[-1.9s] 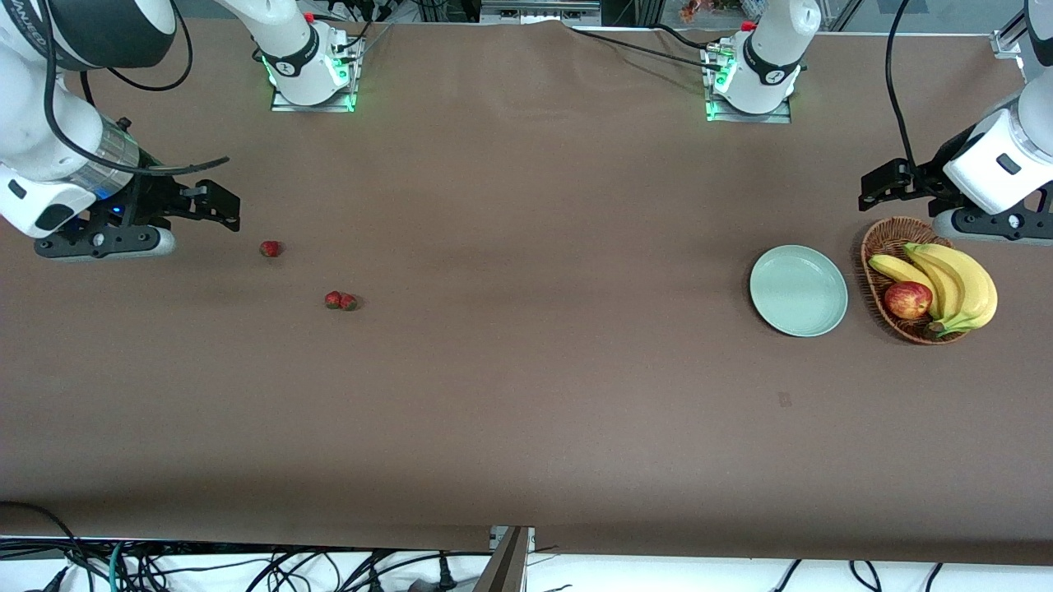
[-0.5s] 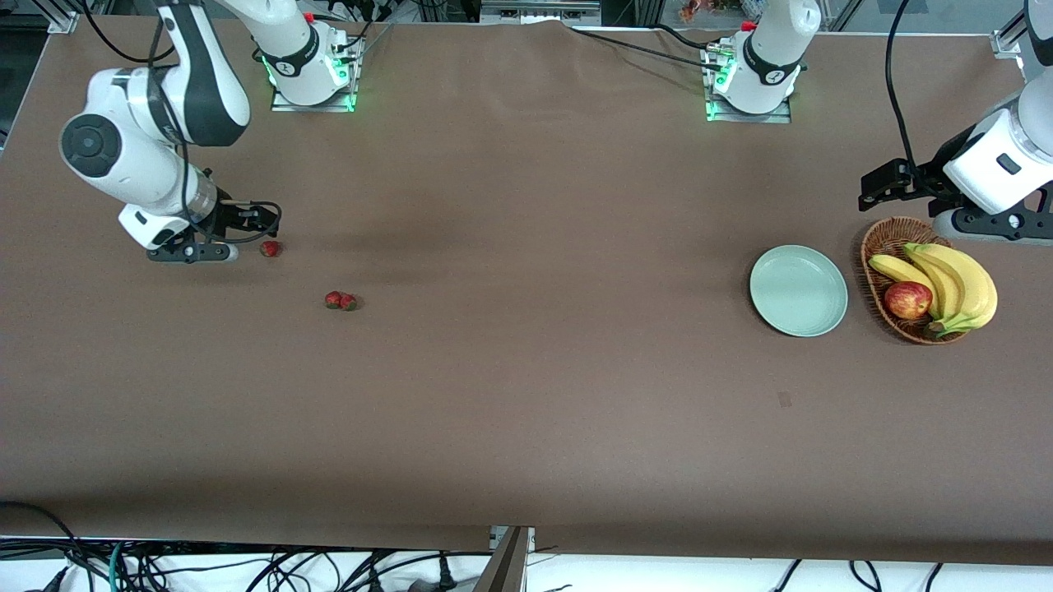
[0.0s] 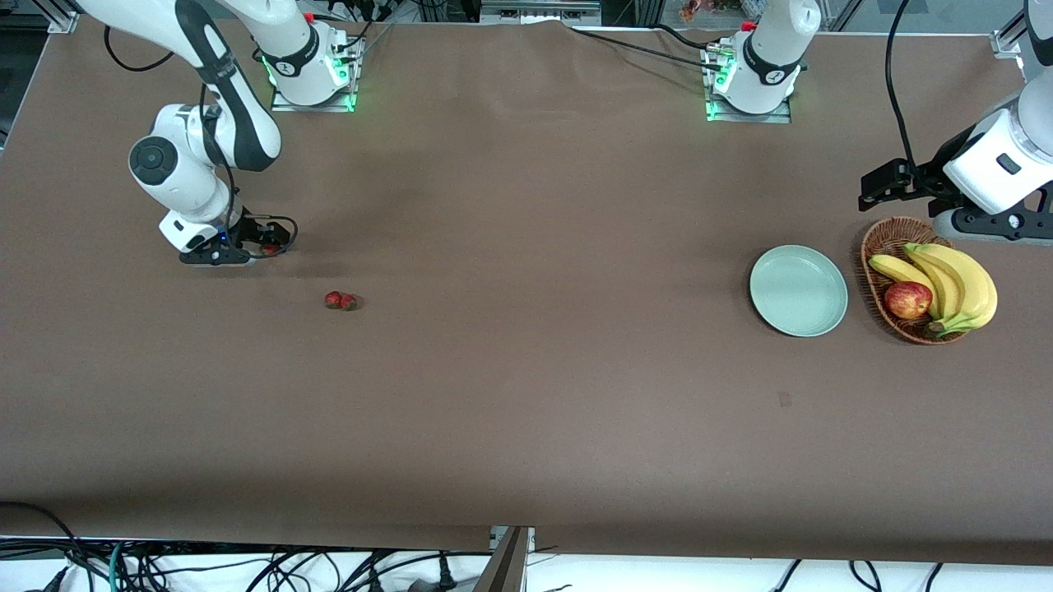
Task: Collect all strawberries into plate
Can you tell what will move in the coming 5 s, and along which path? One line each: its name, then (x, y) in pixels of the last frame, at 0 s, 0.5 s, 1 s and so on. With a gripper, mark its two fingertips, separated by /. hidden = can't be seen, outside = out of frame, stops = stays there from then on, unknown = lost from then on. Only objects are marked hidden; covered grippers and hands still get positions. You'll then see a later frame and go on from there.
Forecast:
red strawberry: (270, 248) hidden hidden hidden hidden (586, 288) (586, 289) (586, 289) hidden hidden hidden
robot's left gripper: (862, 205)/(926, 210) (862, 205)/(926, 210) (861, 207)/(925, 212) (861, 208)/(925, 212) (861, 209)/(925, 212) (861, 215)/(924, 217) (840, 243)/(897, 244) (742, 266)/(794, 265) (611, 268)/(658, 260) (573, 281)/(613, 270) (567, 294)/(606, 281)
robot's right gripper: (241, 249)/(281, 249) (253, 252)/(277, 252) (265, 265)/(280, 265) (373, 297)/(388, 299) (502, 304)/(516, 309) (578, 284)/(594, 292) (562, 281)/(596, 300) (438, 304)/(483, 317) (334, 304)/(376, 312) (323, 298)/(360, 303) (322, 295)/(356, 300)

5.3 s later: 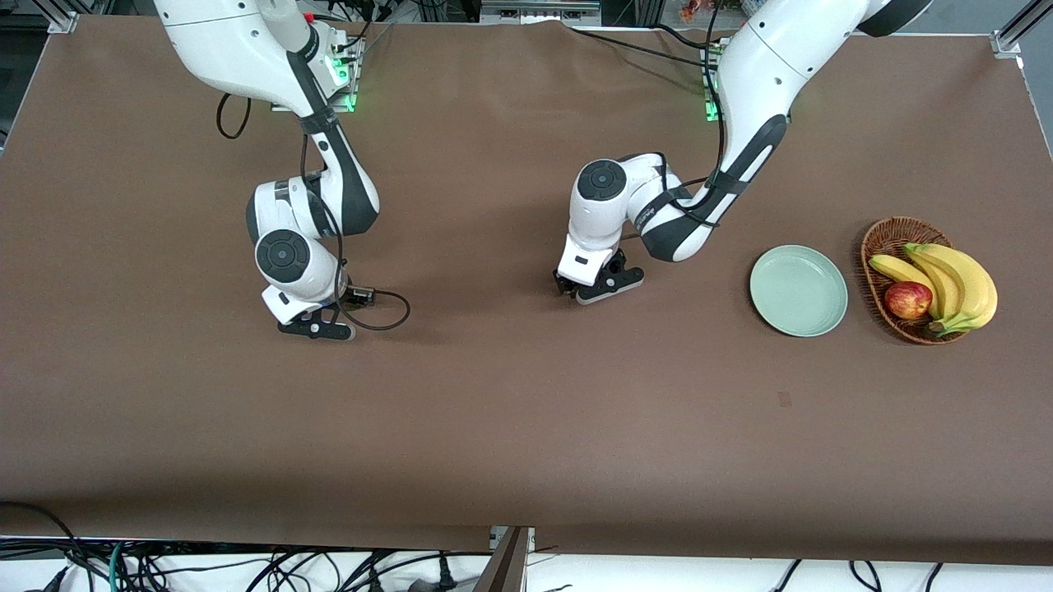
robot's left gripper: (570, 293)/(599, 283) (575, 296)/(590, 290) (605, 292)/(621, 287) (725, 293)/(743, 290) (825, 283)/(843, 283) (828, 286)/(844, 287) (826, 288)/(842, 288) (822, 287)/(857, 289) (846, 267)/(893, 272) (819, 251)/(869, 257) (800, 246)/(851, 251)
robot's right gripper: (329, 298)/(361, 302) (337, 298)/(360, 301) (338, 298)/(359, 300) (336, 302)/(353, 303) (344, 305)/(347, 305) (339, 304)/(351, 305) (333, 299)/(355, 301) (333, 296)/(353, 298) (337, 300)/(351, 301) (407, 300)/(421, 304) (531, 308)/(543, 315)

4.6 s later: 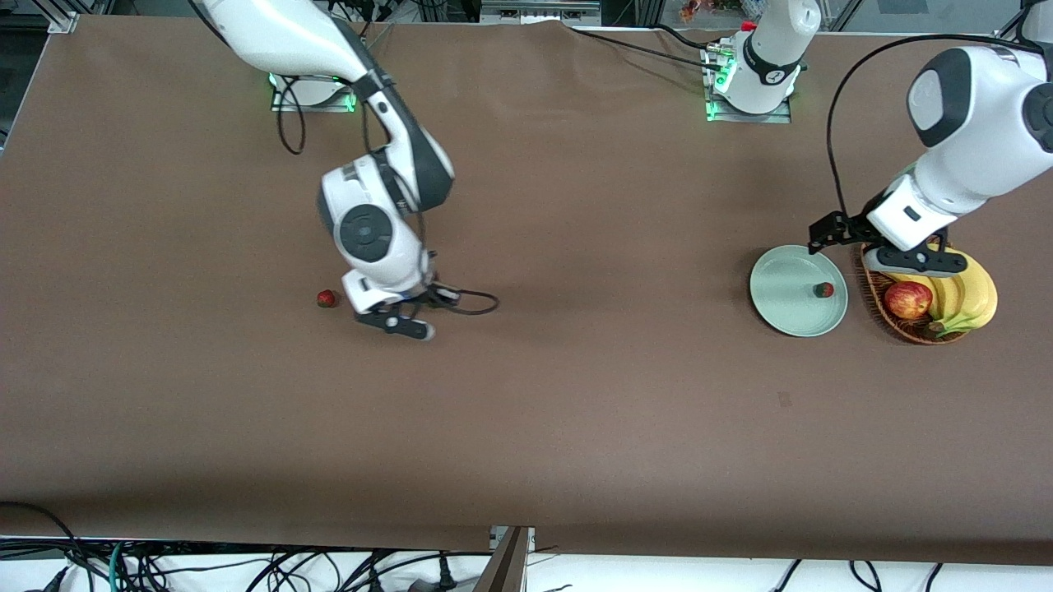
red strawberry: (326, 298) (326, 298) (326, 298) (326, 298) hidden hidden (331, 298) (353, 298) (376, 298) (440, 296) (557, 292)
robot's left gripper: (808, 249)/(858, 255) (801, 246)/(852, 251) (803, 253)/(854, 256) (802, 262)/(854, 266) (697, 255)/(747, 252) (636, 250)/(679, 243) (625, 261)/(664, 252) (630, 261)/(654, 256) (640, 273)/(654, 268) (728, 287)/(744, 283) (818, 288)/(834, 288)
robot's right gripper: (431, 299)/(445, 303) (553, 307)/(565, 314) (614, 279)/(632, 292) (524, 302)/(560, 323) (375, 317)/(419, 323) (299, 295)/(339, 296) (303, 291)/(333, 291) (311, 298)/(331, 298) (335, 297)/(350, 297) (429, 289)/(444, 293) (546, 292)/(558, 299)

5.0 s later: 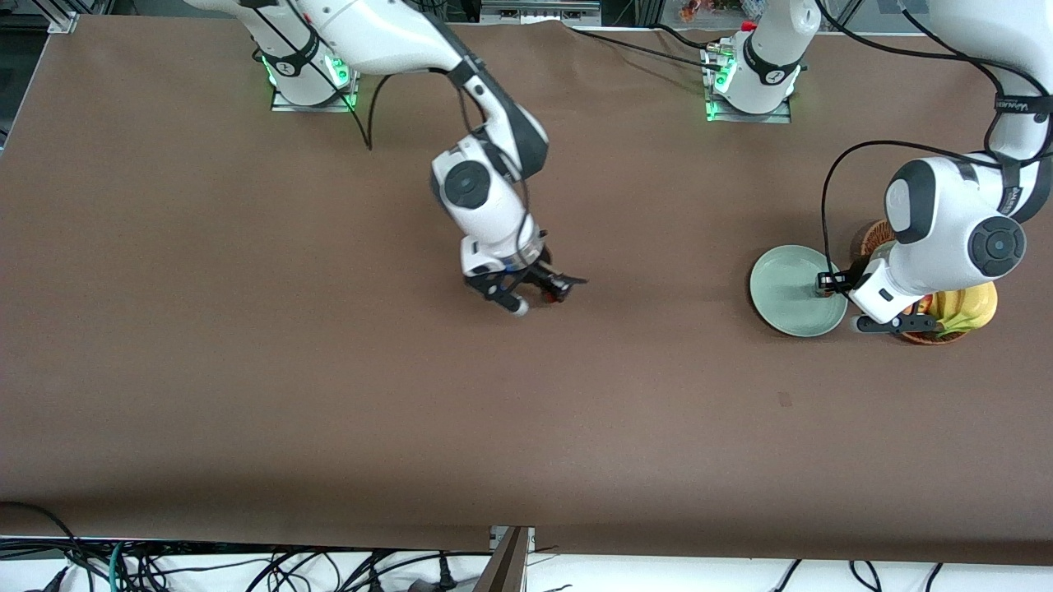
red strawberry: (556, 293) (590, 277) (624, 261) (632, 261) hidden hidden hidden hidden hidden hidden hidden
robot's left gripper: (818, 288)/(834, 288) (800, 293)/(816, 293) (793, 294)/(836, 296) (719, 279)/(764, 278) (628, 262)/(671, 257) (615, 268)/(655, 261) (623, 268)/(645, 262) (628, 269)/(640, 266) (674, 283)/(687, 280) (793, 288)/(807, 287) (777, 296)/(798, 295)
robot's right gripper: (544, 292)/(556, 299) (612, 269)/(627, 279) (566, 284)/(595, 306) (442, 281)/(488, 299) (311, 275)/(364, 290) (147, 213)/(207, 215) (146, 193)/(208, 194) (142, 196)/(207, 197) (132, 205)/(198, 207) stops

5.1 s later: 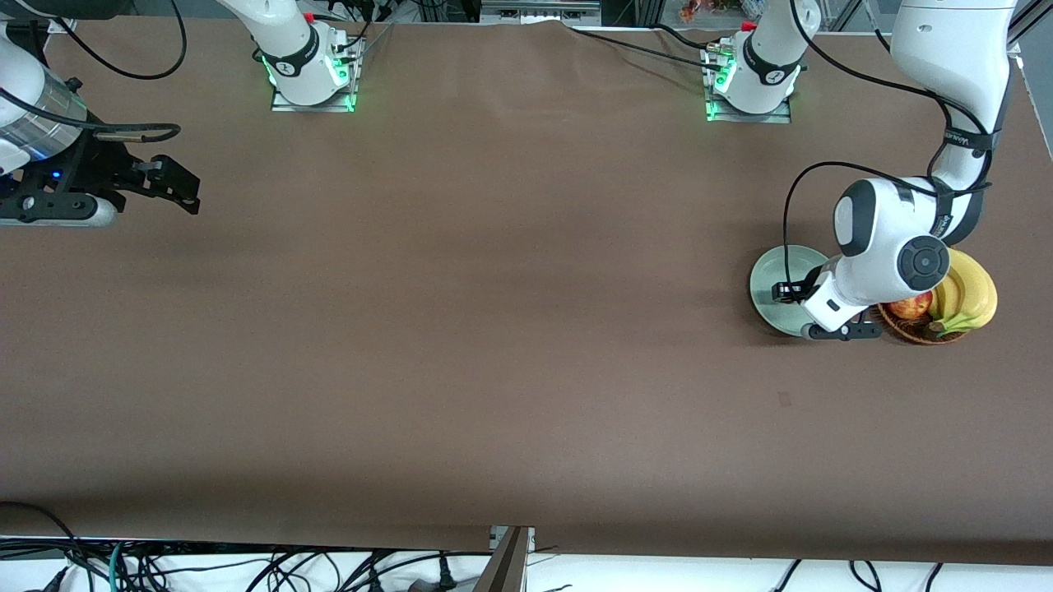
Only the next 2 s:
robot's left gripper: (776, 296)/(800, 296) (801, 286)/(850, 287) (830, 234)/(888, 238) (846, 212)/(907, 215) (863, 210)/(926, 212)

